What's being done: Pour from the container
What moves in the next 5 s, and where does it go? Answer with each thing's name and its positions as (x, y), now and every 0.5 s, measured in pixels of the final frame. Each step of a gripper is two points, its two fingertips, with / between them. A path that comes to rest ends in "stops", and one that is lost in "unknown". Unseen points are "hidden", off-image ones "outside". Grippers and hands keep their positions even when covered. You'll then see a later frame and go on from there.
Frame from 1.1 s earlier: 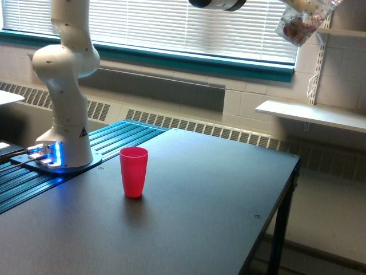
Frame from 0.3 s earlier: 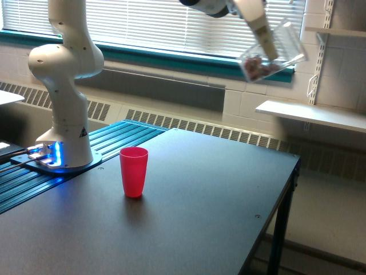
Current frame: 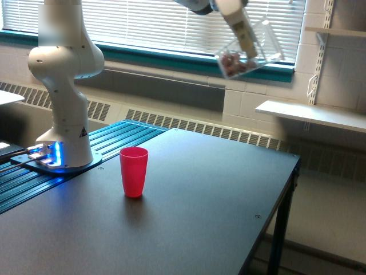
clear plastic container: (250, 50) (214, 53) (188, 49) (170, 55) (153, 61) (138, 66) (125, 71) (111, 84) (105, 89) (104, 91) (104, 92)
wrapped candy: (250, 65) (214, 67) (185, 62) (167, 68) (149, 72) (134, 74) (120, 79) (118, 114) (129, 178) (126, 211) (126, 211)
wrapped candy: (240, 68) (204, 68) (176, 63) (159, 67) (142, 71) (127, 73) (113, 76) (102, 88) (104, 98) (115, 108) (147, 153)
pile of wrapped candies: (231, 64) (196, 64) (170, 59) (153, 63) (136, 67) (122, 69) (108, 72) (98, 85) (97, 94) (100, 98) (104, 101)
gripper: (248, 53)/(248, 54) (212, 56)/(213, 57) (185, 51)/(187, 52) (166, 58)/(168, 59) (153, 63)/(154, 64) (138, 69)/(139, 69) (125, 72)/(127, 72) (109, 87)/(111, 87) (105, 90)/(107, 90) (103, 92)/(105, 92) (104, 92)/(105, 93)

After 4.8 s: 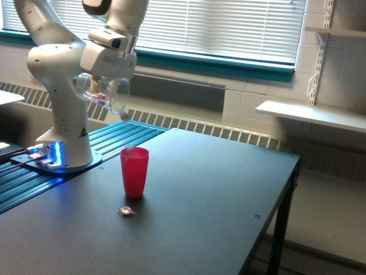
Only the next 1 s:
wrapped candy: (124, 116) (182, 209) (197, 209)
pile of wrapped candies: (100, 99) (110, 104) hidden

